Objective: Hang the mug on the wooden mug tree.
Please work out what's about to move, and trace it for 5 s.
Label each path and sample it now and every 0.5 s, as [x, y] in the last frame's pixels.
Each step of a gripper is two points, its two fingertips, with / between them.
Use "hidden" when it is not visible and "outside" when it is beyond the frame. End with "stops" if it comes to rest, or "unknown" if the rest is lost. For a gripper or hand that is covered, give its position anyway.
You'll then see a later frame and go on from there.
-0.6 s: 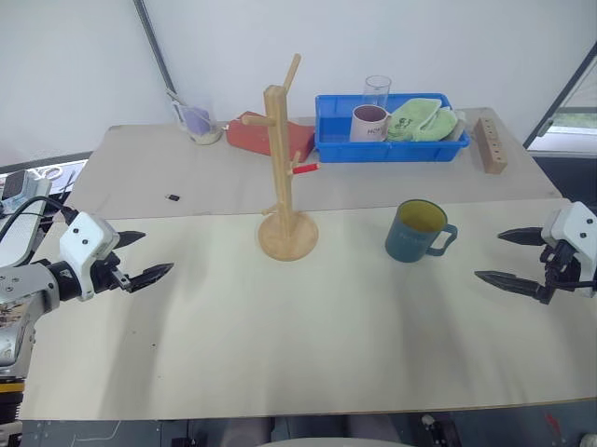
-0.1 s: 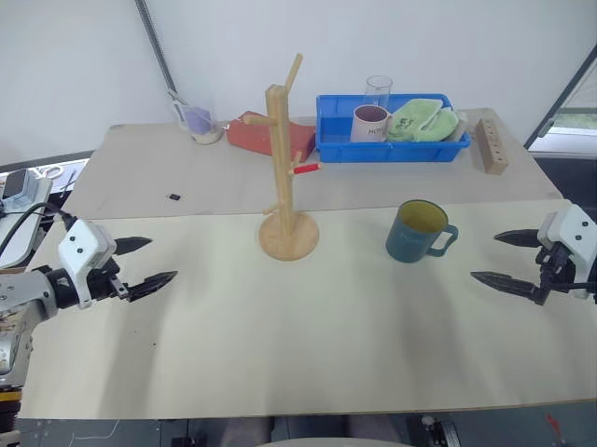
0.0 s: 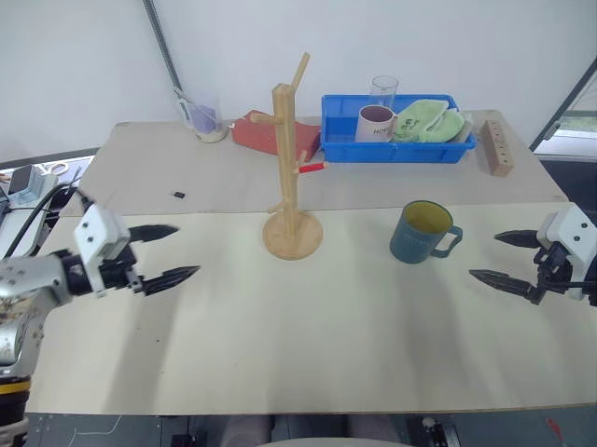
teal mug with yellow interior: [417, 230] [417, 230] [417, 230] [417, 230] [417, 230] [402, 229] [361, 213] [335, 197] [317, 192] [306, 198] [300, 202]
left gripper: [179, 228]/[201, 267] [240, 234]/[250, 282] [301, 240]/[300, 296] [325, 242]/[320, 301] [325, 240]/[322, 300] [292, 225]/[298, 278] [248, 205]/[265, 249] [248, 200]/[266, 242] [245, 192]/[265, 232] [233, 191]/[256, 229] [198, 191]/[224, 227]
right gripper: [493, 237]/[468, 271] [478, 242]/[455, 261] [463, 247]/[443, 251] [449, 245]/[435, 243] [437, 240]/[431, 241] [418, 219]/[414, 223] [371, 174]/[370, 180] [335, 153]/[335, 159] [316, 143]/[317, 157] [319, 126]/[322, 174] [364, 142]/[358, 197]

